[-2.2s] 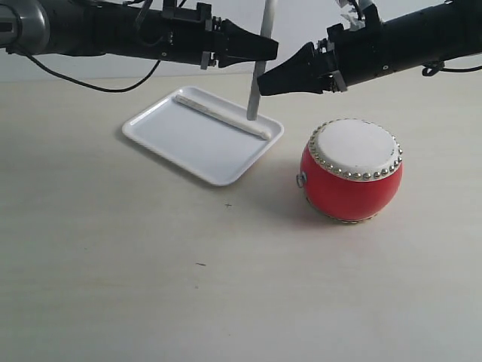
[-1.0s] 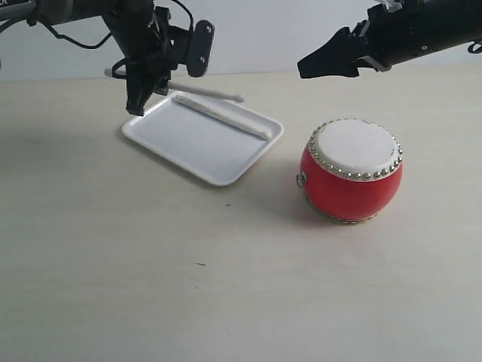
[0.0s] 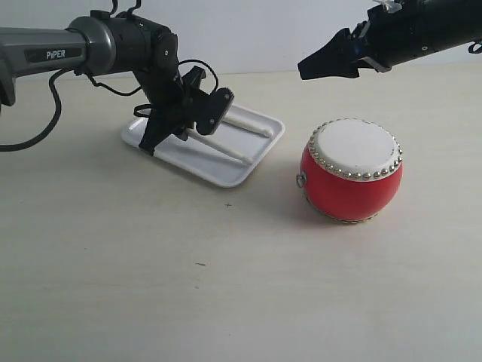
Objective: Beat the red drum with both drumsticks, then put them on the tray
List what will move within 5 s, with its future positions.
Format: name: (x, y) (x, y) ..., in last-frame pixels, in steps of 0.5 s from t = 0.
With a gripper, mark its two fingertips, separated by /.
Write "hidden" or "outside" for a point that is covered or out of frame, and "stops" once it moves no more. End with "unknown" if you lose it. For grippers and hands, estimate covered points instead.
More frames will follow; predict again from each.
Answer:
white drumstick: (197, 136) (197, 136) (209, 128) (218, 120) stops
robot's left gripper: (191, 131)/(185, 139) (191, 131)/(186, 140) (195, 120)/(181, 145) (169, 96)/(169, 96) (160, 75)/(160, 75) (128, 61)/(128, 61) (95, 75)/(96, 75) (67, 130)/(67, 130) (66, 130)/(67, 130) outside outside
robot's right gripper: (297, 73)/(319, 68) (297, 73)/(319, 68) (296, 72)/(318, 67) (294, 67)/(317, 63) (295, 65)/(318, 61) (293, 59)/(317, 58) (302, 56)/(307, 56) stops

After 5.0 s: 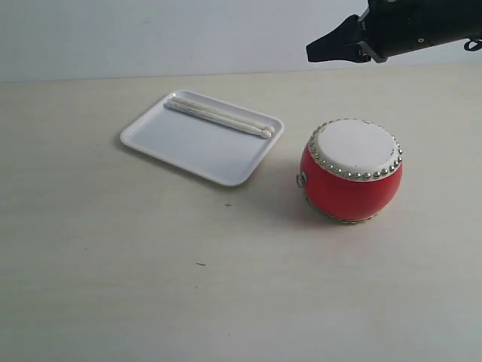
robot's right gripper: (304, 56)/(304, 56) (304, 56)/(304, 56) (304, 56)/(304, 56) (304, 56)/(304, 56) (304, 56)/(304, 56) (304, 56)/(304, 56) (307, 40)/(307, 40) outside outside outside outside

